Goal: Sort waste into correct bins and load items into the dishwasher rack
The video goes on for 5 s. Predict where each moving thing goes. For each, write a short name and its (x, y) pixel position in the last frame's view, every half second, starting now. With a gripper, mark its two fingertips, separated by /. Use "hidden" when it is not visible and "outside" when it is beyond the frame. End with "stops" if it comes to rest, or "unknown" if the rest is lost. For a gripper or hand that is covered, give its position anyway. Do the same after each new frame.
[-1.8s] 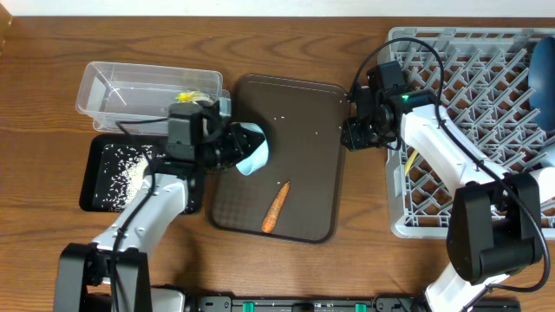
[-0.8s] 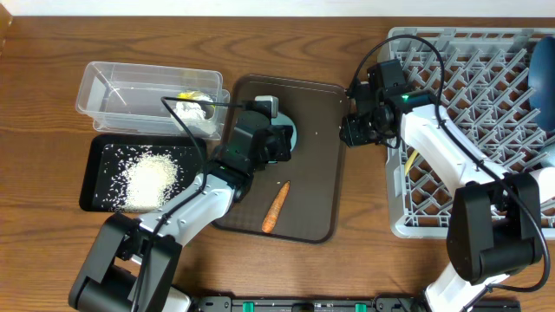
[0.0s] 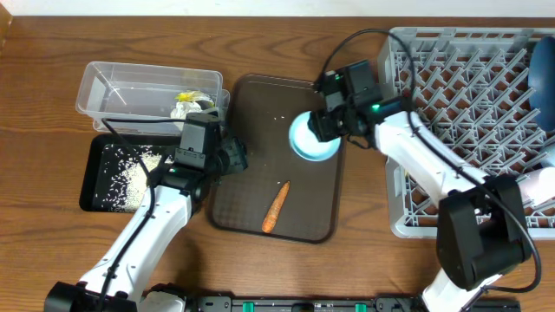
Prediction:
light blue bowl: (314, 136) (297, 126) (307, 129) (318, 116) (364, 79) hidden hidden hidden (514, 76) stops
right gripper: (314, 130)/(329, 111) (316, 126)/(322, 120) (317, 133)/(327, 128) (333, 116)/(340, 112) (377, 82)/(383, 78) (452, 58)/(458, 54) (505, 58)/(512, 54) (505, 60)/(511, 57) (508, 59)/(515, 56) (509, 60)/(516, 56) (511, 66)/(516, 60)

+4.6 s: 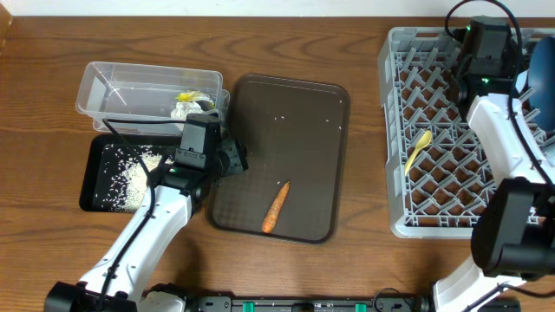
light blue bowl: (515, 76) (509, 80) (490, 86) (476, 94) hidden hidden hidden hidden hidden hidden hidden
orange carrot: (276, 207) (276, 207) (276, 207) (276, 207) (276, 207) (276, 207) (275, 207) (273, 206) (269, 204) (265, 201) hidden
left gripper: (219, 137)/(241, 159) (219, 137)/(241, 159) (219, 137)/(241, 159) (219, 137)/(241, 159) (225, 149)/(250, 171) (246, 176)/(272, 197) (264, 194)/(285, 210) (266, 197)/(282, 209) (263, 197)/(277, 207) (224, 182)/(238, 189) (164, 166)/(170, 173)
right gripper: (509, 60)/(516, 56) (507, 67)/(511, 60) (486, 74)/(489, 66) (455, 89)/(471, 79) (412, 97)/(443, 76) (388, 97)/(413, 62) stops

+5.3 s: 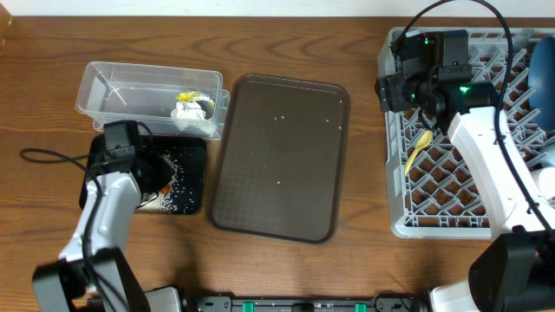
left gripper: (154, 169)/(146, 181) (155, 167)/(145, 182) (150, 162)/(161, 172) (139, 158)/(184, 159) (130, 169)/(179, 168) (130, 179)/(179, 180) stops
right gripper: (385, 97)/(411, 62) (382, 98)/(411, 61) (384, 97)/(416, 61) (399, 101)/(432, 67) (421, 120)/(456, 90) (430, 143)/(475, 133) (428, 159)/(472, 144) (431, 158)/(477, 149) (425, 162)/(478, 161) (411, 170)/(467, 166) (409, 173)/(464, 169)

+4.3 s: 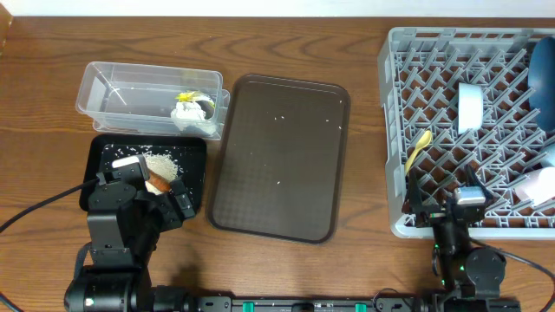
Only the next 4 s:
left gripper: (130, 179)/(179, 180) (130, 179)/(179, 180) (130, 179)/(179, 180) (130, 180)/(179, 181) (131, 181)/(180, 182) (134, 181)/(187, 178) (139, 177)/(190, 173) stops

